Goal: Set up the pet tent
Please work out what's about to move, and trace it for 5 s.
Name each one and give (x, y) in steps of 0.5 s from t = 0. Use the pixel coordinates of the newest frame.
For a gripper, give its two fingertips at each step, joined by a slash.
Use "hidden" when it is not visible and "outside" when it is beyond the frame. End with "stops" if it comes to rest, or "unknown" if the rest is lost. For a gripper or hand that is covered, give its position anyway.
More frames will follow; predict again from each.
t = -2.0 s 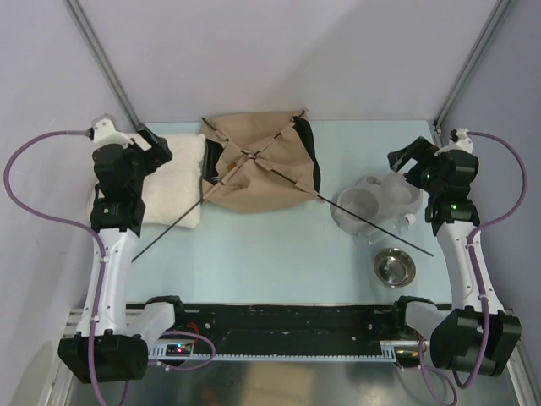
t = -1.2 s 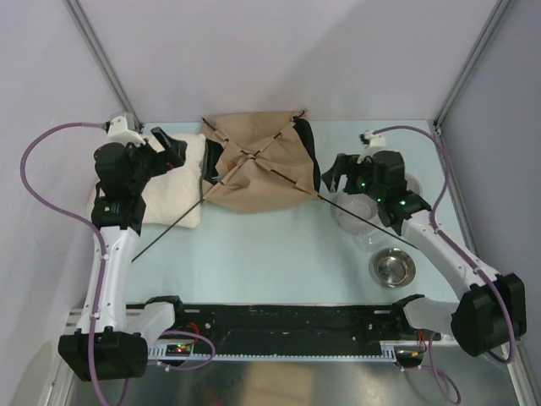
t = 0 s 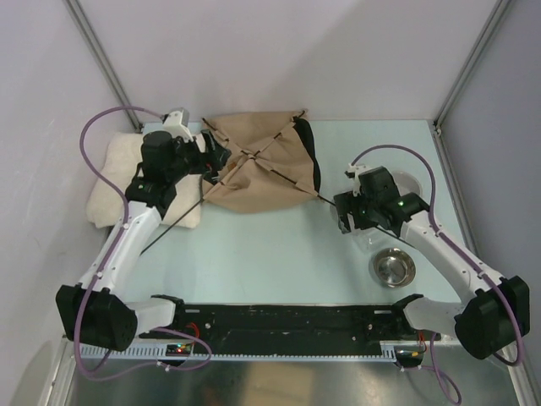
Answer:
tan pet tent with black poles: (260, 162) (260, 162) (263, 161) (262, 157) (257, 155) stops
robot's left gripper: (204, 154)/(230, 151) (206, 153)/(232, 150) (207, 153)/(232, 151) (201, 150)/(227, 147) (197, 149)/(224, 145) (223, 154)/(248, 152) (286, 181)/(306, 179) (305, 193)/(313, 190) (308, 197)/(314, 194) (314, 200)/(314, 200) (313, 200)/(313, 200)
robot's right gripper: (341, 226)/(366, 218) (351, 217)/(362, 213) (353, 216)/(353, 216) (351, 206)/(351, 206) (338, 204)/(338, 204) (326, 211)/(326, 211) (322, 213)/(322, 213) (318, 214)/(318, 214) (316, 216)/(316, 216) (310, 224)/(318, 223) (317, 255)/(334, 251)

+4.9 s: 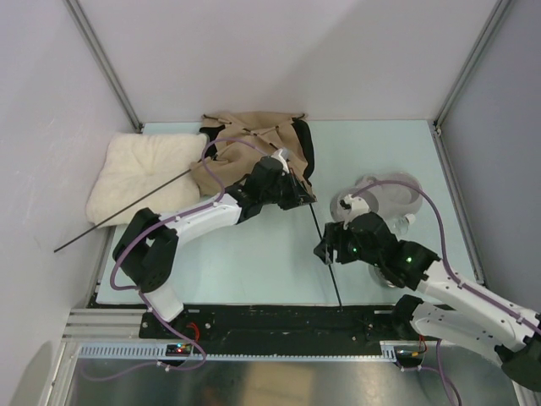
tan pet tent with black poles: (254, 156) (254, 156) (254, 156) (252, 155) (251, 150) (248, 146) (246, 143) (245, 141) stops
robot's left gripper: (313, 200)/(313, 200) (313, 199)/(313, 199) (312, 200)/(312, 200) (298, 195)/(320, 191) (272, 184)/(297, 183) (257, 198)/(280, 197) (282, 196)/(304, 194) (289, 184)/(309, 174) (291, 184)/(304, 171) (306, 175)/(323, 168) (307, 165)/(318, 161)
robot's right gripper: (315, 250)/(333, 246) (325, 288)/(338, 284) (331, 294)/(331, 294) (335, 291)/(335, 291) (331, 277)/(331, 277) (325, 256)/(325, 256) (315, 244)/(315, 244) (313, 234)/(313, 234) (312, 230)/(312, 230) (311, 227)/(311, 227) (311, 224)/(311, 224)

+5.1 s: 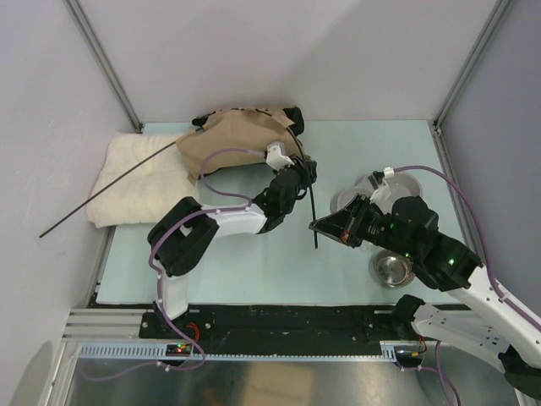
robot's left gripper: (307, 164)/(314, 161) (307, 162)/(307, 162) (307, 166)/(307, 166) (302, 172)/(302, 172) (294, 186)/(294, 186) (288, 192)/(288, 192) (293, 184)/(295, 183) (286, 178)/(305, 175) (289, 171)/(297, 169) (292, 175)/(292, 175) (294, 181)/(294, 181)
robot's right gripper: (311, 224)/(311, 224) (311, 224)/(311, 224) (312, 223)/(312, 223) (314, 228)/(314, 228) (310, 245)/(310, 245) (303, 256)/(303, 256) (301, 255)/(301, 255) (297, 246)/(297, 246) (297, 246)/(297, 246) (300, 244)/(300, 244) (312, 239)/(312, 239)

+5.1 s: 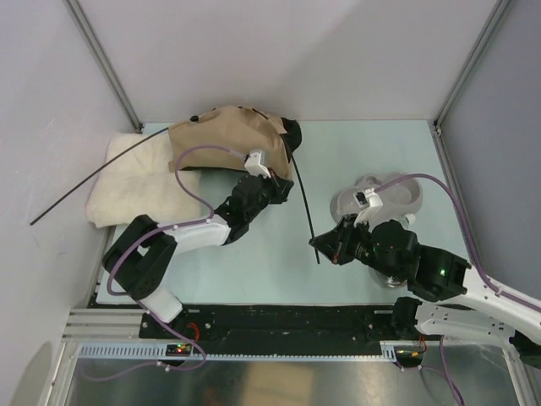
tan pet tent with black poles: (235, 141) (228, 137) (225, 135) (226, 132) (228, 129) (228, 131) (228, 131) (228, 131) (227, 133) (228, 140) (261, 150)
robot's left gripper: (293, 182)/(293, 182) (281, 191)/(281, 191) (275, 201)/(275, 201) (293, 233)/(293, 233) (292, 233)/(293, 233) (239, 202)/(257, 196) (232, 120)/(255, 106) (255, 133)/(268, 126) (264, 132)/(264, 132) (268, 144)/(268, 144) (272, 149)/(272, 149)
robot's right gripper: (312, 239)/(312, 239) (290, 240)/(290, 240) (278, 238)/(278, 238) (275, 224)/(275, 224) (292, 231)/(292, 231) (293, 234)/(293, 234) (290, 238)/(290, 238) (290, 239)/(290, 239) (289, 244)/(289, 244) (287, 251)/(305, 234) (309, 231)/(332, 217)

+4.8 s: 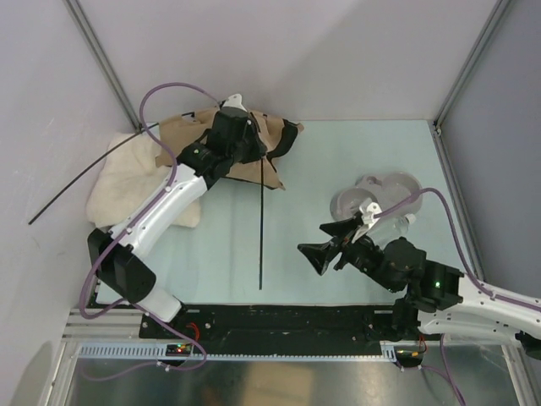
tan pet tent with black poles: (229, 146) (308, 154) (346, 172) (343, 172) (354, 165) (359, 159) (363, 156) stops
robot's left gripper: (266, 148)/(266, 148) (277, 152)/(277, 152) (288, 173)/(288, 173) (290, 180)/(290, 180) (303, 183)/(303, 183) (308, 173)/(308, 173) (312, 173)/(312, 173) (315, 169)/(315, 169) (309, 166)/(322, 167) (293, 155)/(322, 157) (237, 160)/(262, 155)
robot's right gripper: (298, 245)/(319, 226) (329, 218)/(354, 210) (337, 220)/(363, 214) (316, 238)/(339, 229) (286, 244)/(298, 245) (266, 244)/(279, 254) (260, 243)/(268, 250) (260, 248)/(260, 248) (266, 246)/(266, 246) (270, 247)/(270, 247) (271, 239)/(271, 239)

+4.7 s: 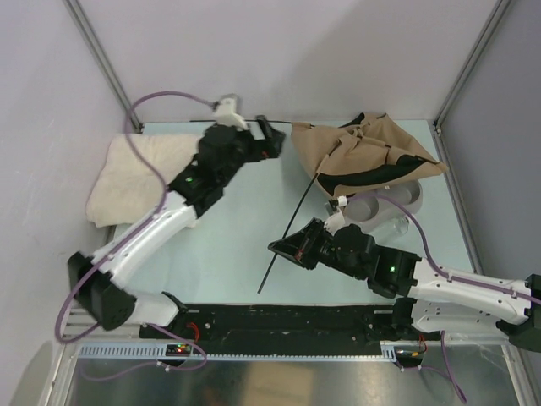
robot's left gripper: (256, 137)/(284, 134) (258, 198)/(280, 194) (305, 206)/(321, 201) (326, 208)/(339, 202) (338, 197)/(349, 190) (343, 201)/(349, 198) (338, 203)/(341, 201) (325, 205)/(334, 201) (329, 199)/(333, 197) stops
robot's right gripper: (271, 245)/(271, 245) (268, 230)/(269, 230) (260, 225)/(260, 226) (255, 218)/(255, 219) (254, 217)/(254, 217) (253, 217)/(253, 217) (251, 218)/(251, 218) (248, 218)/(248, 218) stops

